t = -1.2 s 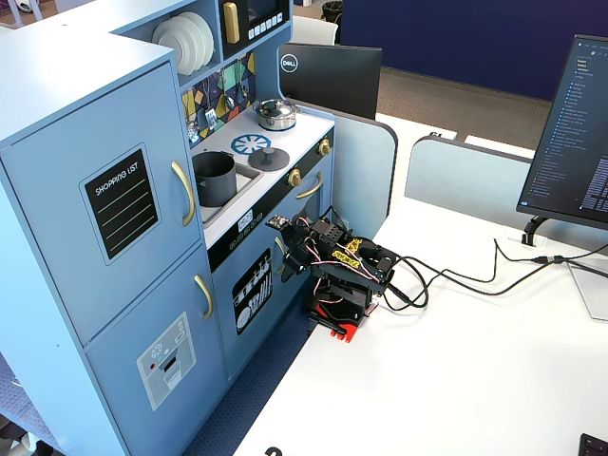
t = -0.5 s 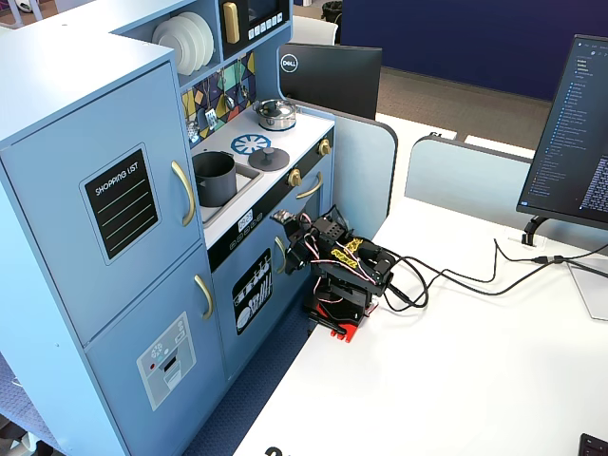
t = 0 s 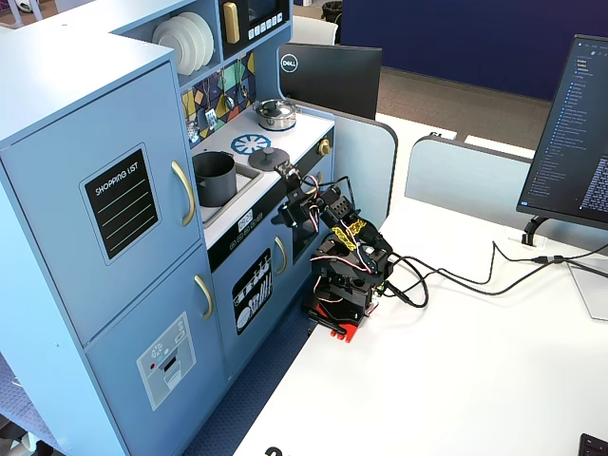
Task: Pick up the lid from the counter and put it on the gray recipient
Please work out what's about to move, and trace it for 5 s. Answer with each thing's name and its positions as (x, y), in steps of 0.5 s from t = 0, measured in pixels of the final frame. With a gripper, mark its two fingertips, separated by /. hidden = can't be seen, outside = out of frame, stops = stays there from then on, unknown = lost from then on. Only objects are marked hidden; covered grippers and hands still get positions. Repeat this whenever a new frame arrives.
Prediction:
gray lid: (269, 159) (269, 159) (269, 159) (269, 159) (269, 159) (271, 158) (259, 147) (237, 128) (216, 147) (212, 160) (212, 162)
black robot gripper: (272, 222)/(275, 219) (269, 200)/(274, 197) (266, 178)/(273, 175) (263, 159)/(271, 155) (258, 158)/(270, 151) (260, 157)/(269, 151) (251, 144)/(256, 140) (231, 125)/(236, 121) (210, 143)/(214, 138) (205, 155)/(210, 148) (203, 160)/(210, 151)

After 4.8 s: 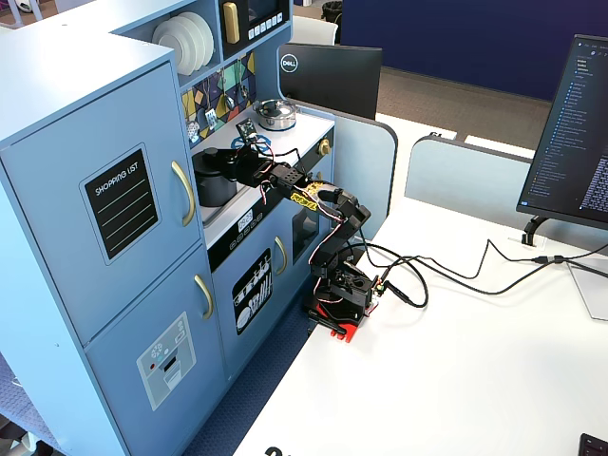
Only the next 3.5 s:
black robot gripper: (203, 158)/(209, 150) (202, 164)/(211, 152) (201, 169)/(213, 154) (221, 184)/(235, 169) (259, 220)/(268, 212) (273, 265)/(276, 261) (282, 280)/(284, 278) (282, 280)/(284, 278)

